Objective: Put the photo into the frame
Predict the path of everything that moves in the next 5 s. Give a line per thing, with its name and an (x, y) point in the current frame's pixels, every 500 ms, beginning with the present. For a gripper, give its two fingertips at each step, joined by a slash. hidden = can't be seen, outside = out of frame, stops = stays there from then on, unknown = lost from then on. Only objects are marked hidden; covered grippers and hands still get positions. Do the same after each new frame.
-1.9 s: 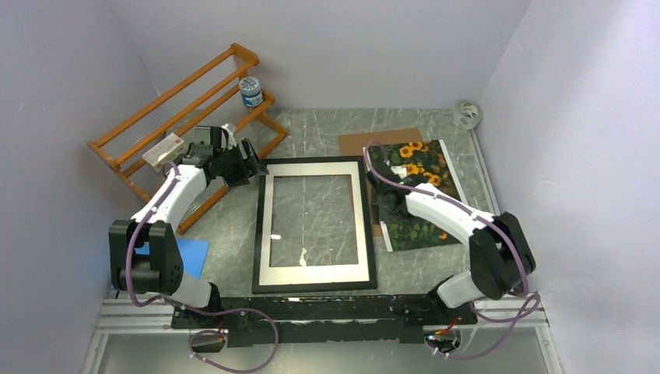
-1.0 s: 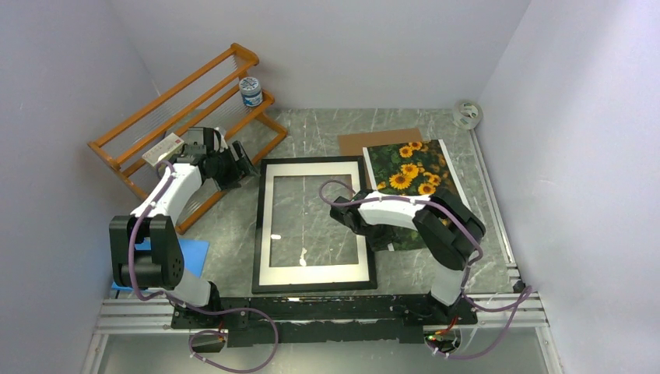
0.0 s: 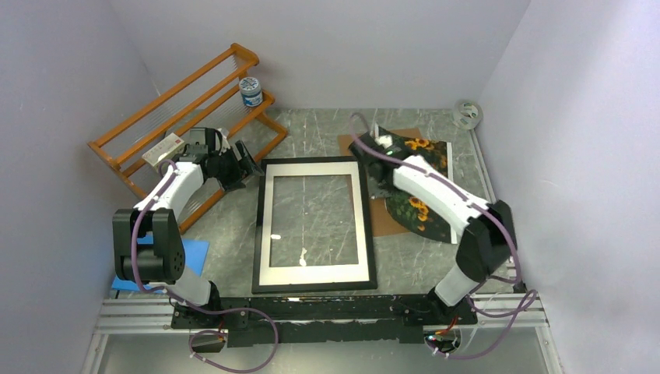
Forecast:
sunflower photo: (415, 186) (370, 160) (305, 150) (302, 197) (300, 237) (301, 237) (300, 234) (300, 228) (296, 216) (289, 198) (275, 172)
robot's left gripper: (245, 185)/(263, 173) (241, 186)/(260, 174) (226, 182)/(246, 169) (218, 193)/(239, 179) (227, 226)/(248, 211) (235, 227)/(255, 211) (248, 235)/(260, 219) (254, 219)/(254, 219) (258, 196)/(258, 196) (258, 181)/(258, 181) (253, 153)/(253, 153)
robot's right gripper: (385, 196)/(385, 196) (352, 123)/(352, 123) (341, 116)/(341, 116) (359, 232)/(359, 232) (355, 238)/(367, 247) (347, 222)/(360, 226) (339, 207)/(352, 211) (335, 195)/(349, 198) (332, 185)/(351, 191) (332, 181)/(346, 189) (329, 174)/(337, 184)

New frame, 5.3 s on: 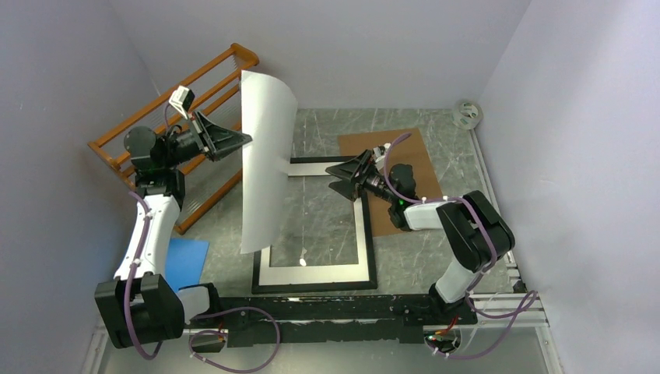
sunflower photo: (268, 157) (270, 135) (267, 129) (265, 127) (266, 128) (267, 128) (266, 126) (259, 118) (256, 108) (254, 104) (261, 104)
robot's left gripper: (250, 137)/(250, 137) (242, 111)/(242, 111) (241, 105)/(241, 105) (240, 102)/(240, 102) (242, 103)/(242, 103) (241, 102)/(241, 102) (238, 97)/(238, 97) (230, 84)/(230, 84) (225, 77)/(225, 77) (222, 72)/(222, 72) (223, 70)/(223, 70)
robot's right gripper: (326, 169)/(328, 184) (317, 148)/(317, 163) (314, 122)/(312, 134) (301, 121)/(294, 136) (320, 122)/(309, 138) (310, 113)/(299, 126) (307, 113)/(300, 127) (303, 113)/(296, 126) (296, 107)/(286, 121) (289, 107)/(277, 120) (302, 113)/(290, 127)

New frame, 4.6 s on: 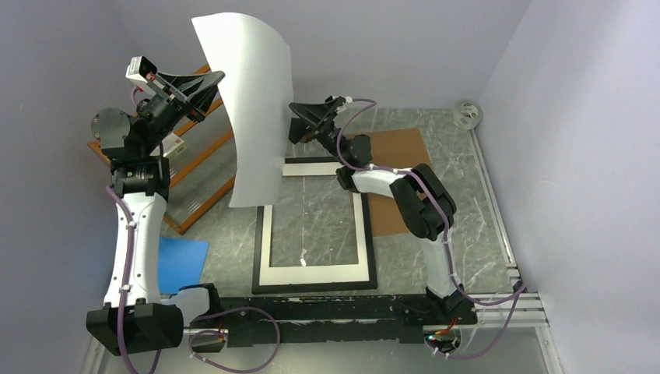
sunflower photo: (255, 104) (263, 103) (276, 111) (279, 123) (289, 156) (299, 189) (312, 224) stops
robot's left gripper: (222, 72)/(222, 72) (223, 69)/(223, 69) (225, 69)/(225, 69) (232, 87)/(232, 87) (238, 101)/(237, 101) (236, 180)/(246, 158) (240, 221)/(254, 203) (249, 230)/(262, 214) stops
robot's right gripper: (289, 105)/(275, 117) (310, 113)/(299, 124) (321, 108)/(313, 115) (334, 122)/(330, 127) (331, 133)/(330, 133) (331, 183)/(331, 183) (341, 213)/(341, 213) (339, 211)/(339, 211) (342, 209)/(342, 209) (339, 212)/(339, 212) (335, 212)/(343, 214)

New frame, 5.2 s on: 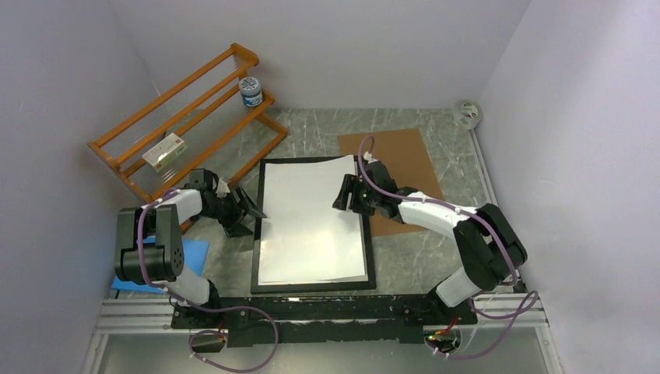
sunflower photo: (310, 220) (312, 221) (314, 221) (315, 221) (315, 221) (315, 221) (315, 221) (315, 221) (306, 221) (296, 220) (290, 220)
black picture frame: (313, 223) (313, 223) (315, 223) (316, 223) (316, 223) (316, 223) (316, 223) (316, 223) (306, 223) (296, 222) (290, 222)
blue and white jar: (251, 91) (251, 91) (251, 91) (251, 91) (251, 91) (251, 91) (251, 91) (251, 91) (245, 88) (239, 84) (235, 83)
robot's left gripper: (252, 231)/(265, 216) (251, 230)/(264, 215) (255, 230)/(264, 221) (257, 230)/(272, 218) (250, 206)/(270, 195) (297, 177)/(315, 172) (364, 187)/(379, 189) (378, 211)/(391, 214) (370, 208)/(384, 212) (356, 204)/(376, 208) (351, 200)/(373, 201)
robot's right gripper: (335, 204)/(351, 208) (345, 198)/(361, 200) (340, 204)/(354, 207) (361, 183)/(377, 190) (411, 164)/(427, 175) (444, 213)/(455, 231) (443, 208)/(451, 224) (414, 196)/(424, 207) (414, 199)/(424, 210) (430, 206)/(442, 217) (431, 207)/(446, 219)

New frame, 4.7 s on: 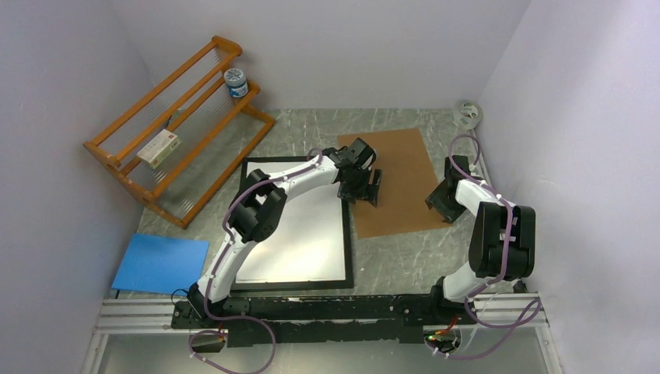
robot's left gripper: (353, 202)/(374, 205) (348, 199)/(372, 198) (345, 204)/(370, 200) (353, 203)/(371, 201) (356, 203)/(374, 201) (353, 201)/(372, 197) (358, 199)/(373, 195) (354, 197)/(369, 197) (370, 204)/(386, 206) (350, 190)/(372, 192) (342, 172)/(365, 175)
robot's right gripper: (433, 208)/(445, 220) (429, 191)/(447, 206) (428, 179)/(448, 195) (426, 186)/(441, 204) (427, 189)/(441, 208) (437, 185)/(455, 201) (435, 183)/(450, 199) (432, 186)/(446, 201) (423, 191)/(435, 207) (418, 206)/(440, 220) (410, 205)/(434, 216)

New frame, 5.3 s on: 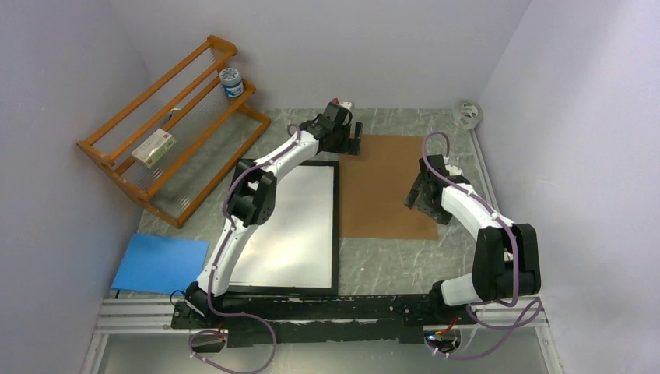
brown backing board: (386, 186) (390, 189) (397, 193) (399, 194) (399, 194) (398, 193) (398, 192) (399, 193) (399, 193) (386, 192) (377, 191)
robot's left gripper: (337, 150)/(359, 152) (341, 154)/(360, 157) (353, 161)/(368, 161) (348, 174)/(365, 170) (345, 200)/(365, 196) (351, 209)/(367, 205) (352, 208)/(365, 205) (354, 207)/(366, 203) (355, 205)/(366, 200) (354, 196)/(365, 192) (326, 211)/(337, 206)
robot's right gripper: (414, 208)/(438, 219) (415, 205)/(438, 218) (432, 207)/(453, 223) (441, 216)/(458, 235) (441, 206)/(456, 225) (434, 199)/(448, 217) (434, 197)/(447, 214) (436, 198)/(448, 215) (437, 200)/(448, 218) (432, 201)/(444, 219) (408, 199)/(420, 216)

